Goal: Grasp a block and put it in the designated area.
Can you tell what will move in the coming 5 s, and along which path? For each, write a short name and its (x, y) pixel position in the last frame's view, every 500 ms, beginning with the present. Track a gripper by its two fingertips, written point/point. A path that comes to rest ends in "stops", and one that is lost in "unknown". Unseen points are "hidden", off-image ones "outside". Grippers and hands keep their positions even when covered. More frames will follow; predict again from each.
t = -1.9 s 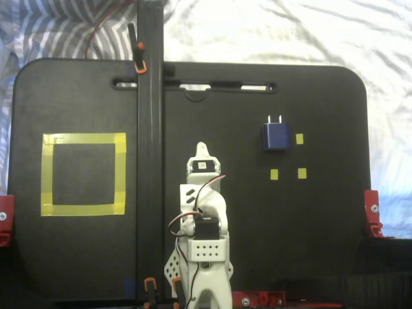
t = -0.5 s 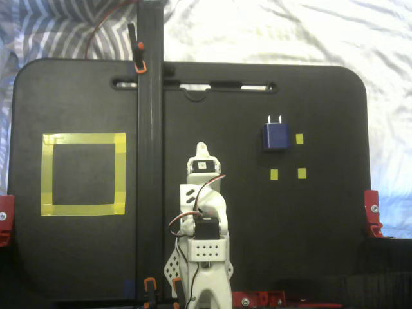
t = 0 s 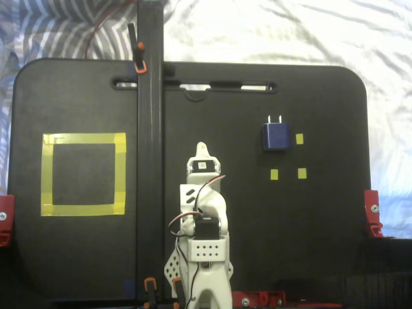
white robot gripper: (202, 143)/(202, 147) (202, 143)/(202, 147) (203, 142)/(203, 146) (207, 139)/(207, 143) (216, 121)/(217, 125) (229, 125)/(232, 128) (251, 132)/(254, 133) (268, 134)/(276, 134) (264, 134)/(287, 134) (254, 135)/(290, 134) (251, 138)/(290, 136)

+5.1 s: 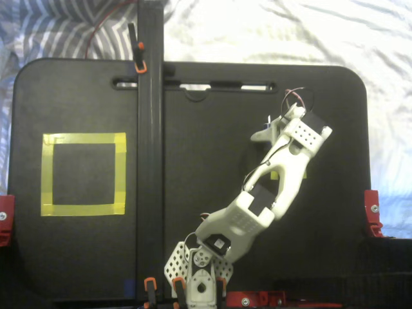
blue wall charger: (276, 136) (276, 136) (277, 136) (279, 135) (276, 135) (256, 126) (220, 121) (169, 126) (127, 141) (102, 160) (90, 169)
white robot gripper: (251, 138)/(290, 136) (250, 142)/(290, 138) (256, 137)/(290, 136) (262, 135)/(290, 135) (257, 134)/(288, 135) (238, 122)/(268, 128) (202, 114)/(232, 124) (151, 120)/(181, 128) (110, 138)/(139, 141) (87, 160)/(115, 158) (76, 170)/(103, 167)

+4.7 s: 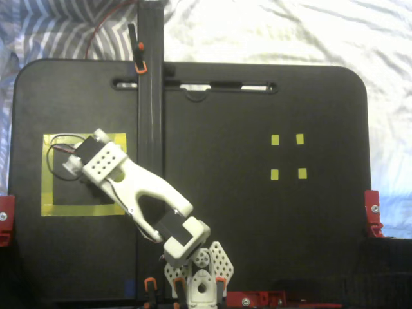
white robot gripper: (77, 169)/(105, 165) (74, 171)/(102, 167) (73, 172)/(100, 168) (67, 176)/(100, 168) (60, 178)/(100, 167) (65, 172)/(101, 163) (82, 166)/(100, 162) (95, 159)/(100, 157) (113, 129)/(116, 128) (150, 92)/(152, 94) (179, 88)/(180, 91)

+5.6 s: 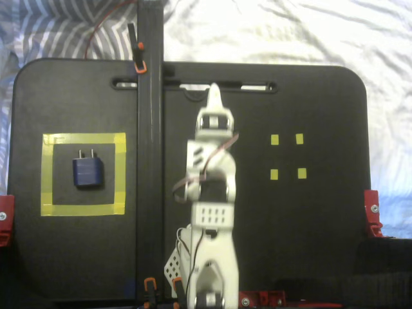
white robot gripper: (214, 84)/(214, 88) (210, 111)/(210, 115) (205, 118)/(205, 122) (205, 132)/(205, 136) (205, 143)/(205, 147) stops

